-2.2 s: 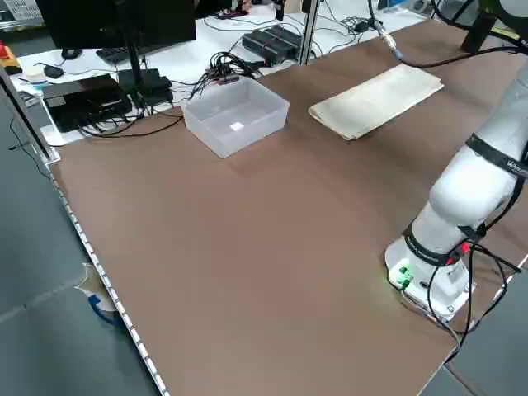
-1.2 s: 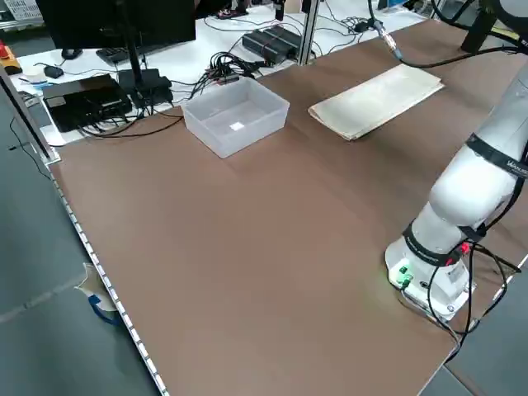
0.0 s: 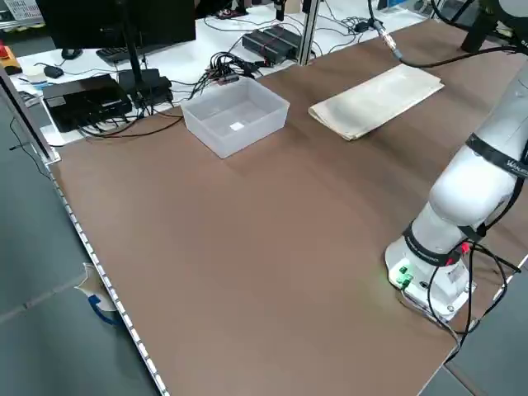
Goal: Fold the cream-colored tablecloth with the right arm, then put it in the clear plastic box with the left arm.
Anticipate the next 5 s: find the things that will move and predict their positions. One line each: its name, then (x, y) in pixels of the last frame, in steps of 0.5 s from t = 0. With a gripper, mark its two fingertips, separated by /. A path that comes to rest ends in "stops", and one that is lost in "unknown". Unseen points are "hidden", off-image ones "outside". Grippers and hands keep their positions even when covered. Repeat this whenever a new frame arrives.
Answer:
black robot gripper: outside outside outside (443, 20)/(452, 22) (441, 25)/(450, 27) (436, 34)/(447, 35) (430, 46)/(441, 48) (425, 58)/(435, 59) (422, 65)/(432, 65) (419, 71)/(430, 71) (416, 74)/(427, 73)

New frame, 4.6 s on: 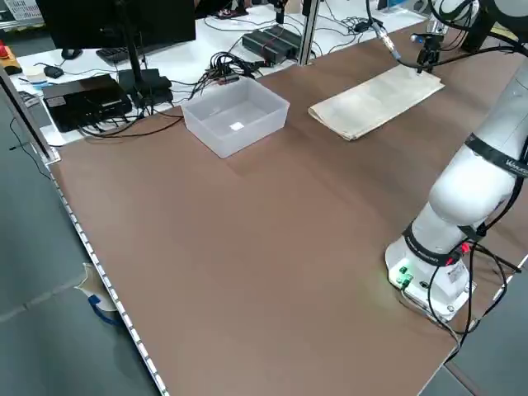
black robot gripper: (418, 73)/(429, 73) (416, 74)/(427, 73) (413, 75)/(425, 73) (413, 75)/(424, 73) (413, 76)/(424, 73) (414, 76)/(423, 73) (415, 77)/(421, 74) (415, 77)/(419, 75) (415, 75)/(419, 73) (416, 71)/(420, 69) (417, 68)/(420, 66)

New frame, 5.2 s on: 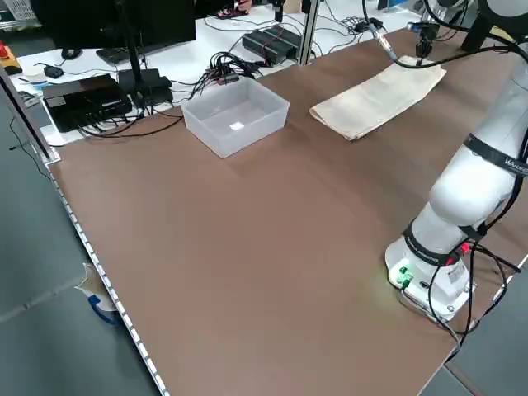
cream-colored tablecloth: (380, 98) (388, 87) (391, 84) (394, 80) (395, 77) (396, 75) (396, 74) (395, 76) (393, 78) (391, 81) (389, 84)
black robot gripper: (417, 66)/(421, 64) (421, 44)/(423, 42) (424, 36)/(426, 34) (427, 29)/(429, 26) (429, 21)/(432, 19) (432, 13)/(434, 11) (431, 12)/(434, 10) (427, 18)/(429, 16) (421, 27)/(423, 26) (418, 35)/(421, 34) (415, 44)/(418, 42)

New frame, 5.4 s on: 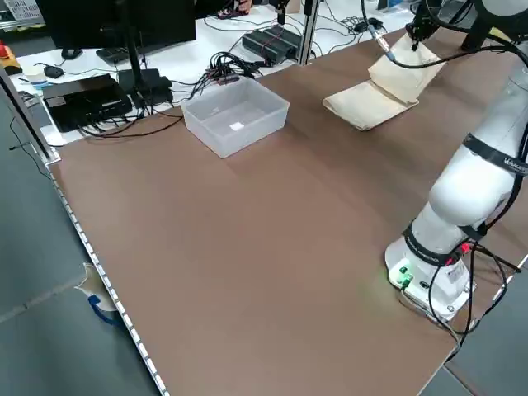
cream-colored tablecloth: (387, 86) (385, 87) (383, 88) (381, 90) (378, 92) (376, 95) (373, 99) (370, 103) stops
black robot gripper: (413, 50)/(416, 49) (409, 52)/(411, 50) (404, 54)/(407, 52) (399, 57)/(402, 55) (394, 62)/(397, 59) (390, 63)/(396, 61) (387, 63)/(397, 62) (383, 63)/(397, 63) (367, 72)/(382, 68) (348, 83)/(364, 73) (329, 94)/(346, 78)

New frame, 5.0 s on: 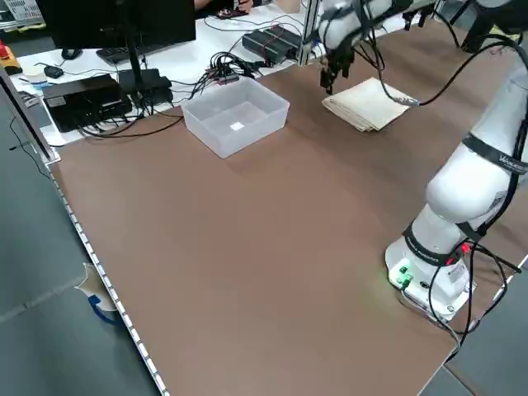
cream-colored tablecloth: (370, 104) (370, 104) (370, 104) (370, 104) (370, 104) (370, 104) (369, 104) (369, 103) (366, 105) (360, 113) (352, 113)
black robot gripper: (329, 94)/(346, 78) (332, 105)/(348, 89) (335, 114)/(350, 98) (334, 116)/(349, 101) (333, 118)/(348, 104) (336, 117)/(345, 108) (337, 115)/(342, 110) (337, 111)/(341, 107) (335, 105)/(338, 102) (329, 99)/(332, 96) (325, 95)/(329, 92)

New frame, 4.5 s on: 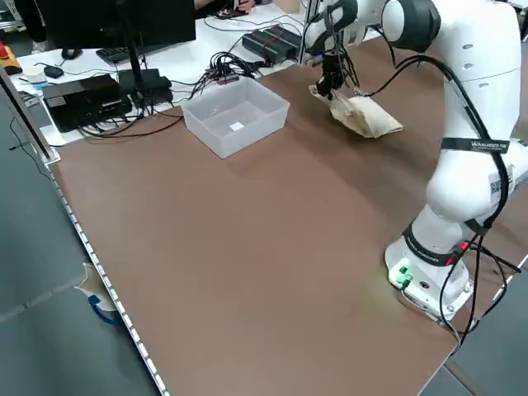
cream-colored tablecloth: (360, 113) (352, 113) (347, 113) (351, 114) (356, 116) stops
black robot gripper: (329, 99)/(332, 96) (325, 95)/(329, 92) (325, 93)/(328, 90) (337, 97)/(340, 94) (350, 101)/(352, 97) (354, 98)/(362, 96) (356, 97)/(368, 95) (344, 99)/(359, 93) (333, 102)/(351, 92) (325, 110)/(344, 96) (323, 123)/(341, 107)

